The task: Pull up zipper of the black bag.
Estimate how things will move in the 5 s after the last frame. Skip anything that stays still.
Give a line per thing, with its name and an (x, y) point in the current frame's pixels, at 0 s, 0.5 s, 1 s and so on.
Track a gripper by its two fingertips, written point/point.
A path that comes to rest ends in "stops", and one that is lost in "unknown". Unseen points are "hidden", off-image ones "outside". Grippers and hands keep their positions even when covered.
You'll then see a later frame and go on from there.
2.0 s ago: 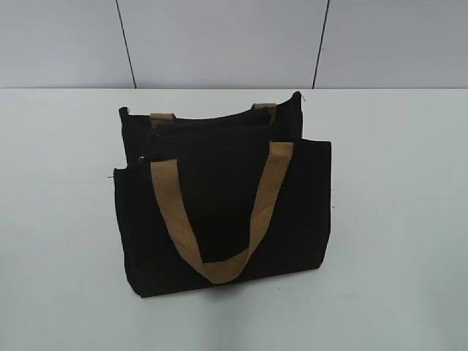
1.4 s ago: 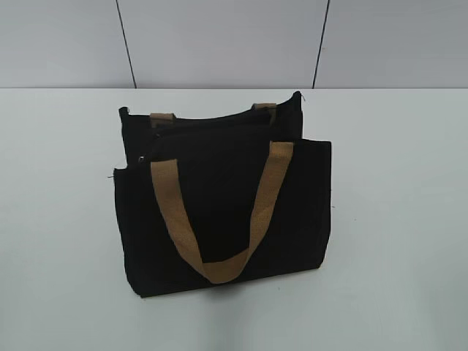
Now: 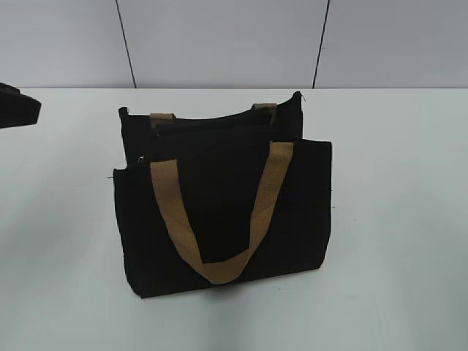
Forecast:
metal zipper pull with ring: (141, 159) (141, 159) (141, 159) (141, 159) (136, 156) (124, 151) (114, 146) (108, 140) (103, 134) hidden hidden
robot's left gripper: (22, 101)/(39, 114) (76, 161)/(85, 176) (104, 186)/(111, 201) (132, 208)/(137, 229) (143, 198)/(151, 222) (148, 209)/(148, 210) (125, 180)/(125, 182) (109, 159)/(109, 160) stops
robot's right gripper: outside outside outside outside outside outside (382, 32)/(408, 12) (227, 39)/(248, 12) (118, 96)/(152, 94) (84, 122)/(116, 124) (84, 118)/(114, 121)

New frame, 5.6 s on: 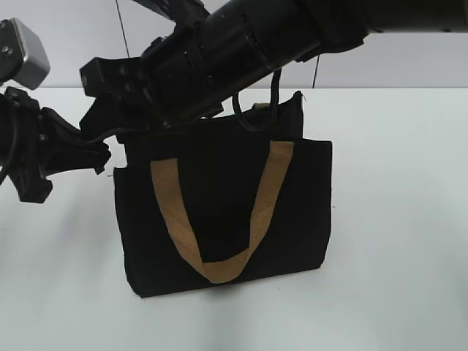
metal zipper pull with ring: hidden hidden (96, 122) (111, 128) (122, 122) (126, 124) (126, 129) (129, 125) (143, 122) (190, 120) (269, 119)
robot's left gripper: (106, 154)/(107, 155) (97, 137)/(98, 138) (86, 125)/(87, 126) (69, 109)/(70, 111) (70, 111)/(71, 112) (70, 111)/(71, 112) (70, 110)/(71, 112) (69, 116)/(70, 118) (57, 152)/(57, 154) (59, 158)/(59, 159) (55, 161)/(55, 163)
robot's right gripper: (84, 132)/(114, 134) (89, 112)/(119, 119) (108, 177)/(137, 174) (115, 116)/(142, 109) (122, 147)/(145, 136) (135, 142)/(153, 125) (130, 151)/(138, 142) (137, 140)/(141, 137) (162, 126)/(162, 126) (214, 106)/(214, 106) (295, 116)/(295, 116)

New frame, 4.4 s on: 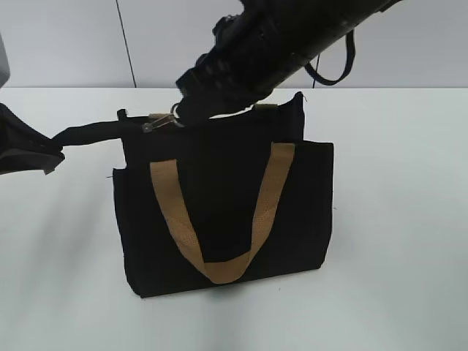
metal zipper pull with ring: (162, 121) (258, 118) (286, 123) (278, 128) stops
robot's left gripper: (58, 156)/(58, 157) (55, 161)/(55, 162) (55, 161)/(56, 163) (59, 139)/(70, 159) outside/(23, 138) outside outside outside stops
robot's right gripper: (190, 113)/(190, 113) (278, 112)/(278, 112) (311, 120)/(311, 120) (298, 114)/(323, 100) (385, 79)/(424, 62) outside outside outside outside outside outside

